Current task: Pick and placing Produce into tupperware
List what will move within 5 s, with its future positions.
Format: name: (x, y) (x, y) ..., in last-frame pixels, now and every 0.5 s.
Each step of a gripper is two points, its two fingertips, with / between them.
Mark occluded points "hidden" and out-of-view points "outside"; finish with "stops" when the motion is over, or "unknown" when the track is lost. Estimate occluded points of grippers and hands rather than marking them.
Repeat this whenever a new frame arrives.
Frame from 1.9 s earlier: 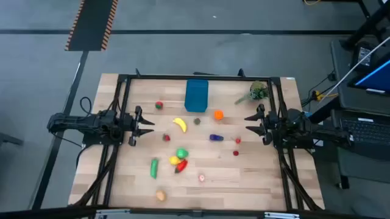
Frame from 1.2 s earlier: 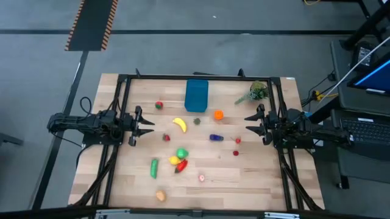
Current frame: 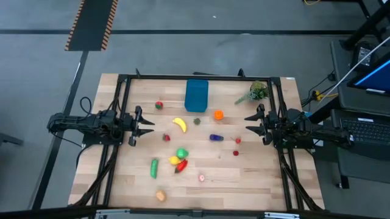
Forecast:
robot's left gripper: (155, 125)/(154, 130) (155, 125)/(154, 130) (155, 125)/(154, 130) (155, 125)/(154, 130) (155, 125)/(154, 130) (156, 121)/(155, 126) (159, 117)/(159, 122) (164, 117)/(164, 122) stops
robot's right gripper: (246, 127)/(245, 120) (246, 127)/(245, 120) (246, 127)/(245, 120) (246, 127)/(245, 120) (246, 127)/(245, 120) (245, 130)/(243, 123) (242, 127)/(241, 122) (239, 125)/(238, 120) (233, 126)/(233, 120) (231, 134)/(232, 125) (236, 139)/(237, 131)

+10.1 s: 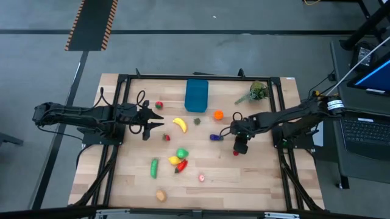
red toy cherry: hidden (236, 120) (237, 119) (239, 125) (239, 125) (239, 122) (237, 119) (229, 114) (212, 105) (202, 97) (200, 88)
robot's left gripper: (164, 119)/(164, 124) (164, 119)/(164, 124) (164, 119)/(164, 124) (164, 119)/(164, 124) (164, 119)/(164, 124) (164, 119)/(165, 124) (166, 119)/(166, 124) (162, 117)/(162, 122) (158, 116)/(158, 121) stops
robot's right gripper: (236, 142)/(237, 138) (234, 128)/(236, 124) (234, 120)/(235, 116) (237, 125)/(237, 121) (238, 131)/(237, 127) (237, 122)/(237, 118) (236, 123)/(236, 119) (226, 117)/(228, 113) (210, 107)/(211, 103) (201, 99)/(201, 96) (199, 90)/(199, 87)

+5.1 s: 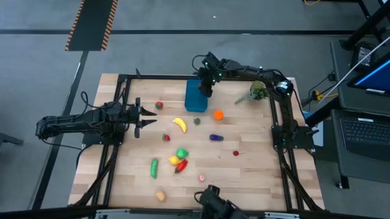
robot's left gripper: (157, 115)/(157, 120) (157, 115)/(157, 120) (157, 115)/(157, 120) (157, 114)/(157, 119) (157, 114)/(157, 119) (157, 114)/(157, 119) (157, 115)/(157, 119) (157, 115)/(157, 120) (157, 115)/(157, 120) (157, 115)/(157, 119) (156, 108)/(157, 112)
robot's right gripper: (200, 88)/(201, 85) (200, 88)/(201, 85) (201, 90)/(202, 87) (200, 91)/(201, 89) (200, 92)/(201, 88) (195, 84)/(196, 81) (196, 90)/(197, 87) (192, 81)/(193, 77) (194, 90)/(194, 86) (219, 98)/(219, 94) (229, 107)/(229, 103)

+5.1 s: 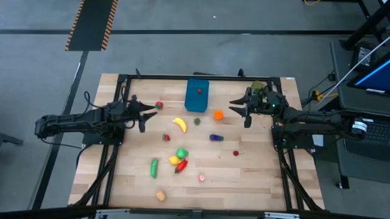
robot's left gripper: (156, 108)/(158, 113) (158, 107)/(160, 117) (158, 107)/(160, 117) (157, 100)/(162, 111) (157, 100)/(163, 110) (158, 100)/(166, 108) (153, 102)/(163, 106) stops

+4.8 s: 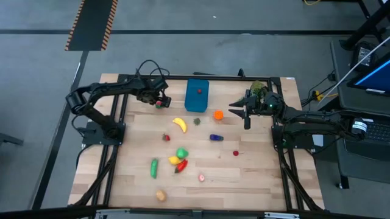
robot's left gripper: (154, 102)/(165, 105) (156, 104)/(166, 106) (154, 106)/(165, 108) (155, 105)/(165, 108) (155, 104)/(165, 107) (159, 104)/(165, 106) (158, 106)/(165, 107) (159, 107)/(164, 109) (161, 105)/(166, 108) (166, 97)/(171, 100) (165, 94)/(169, 98)

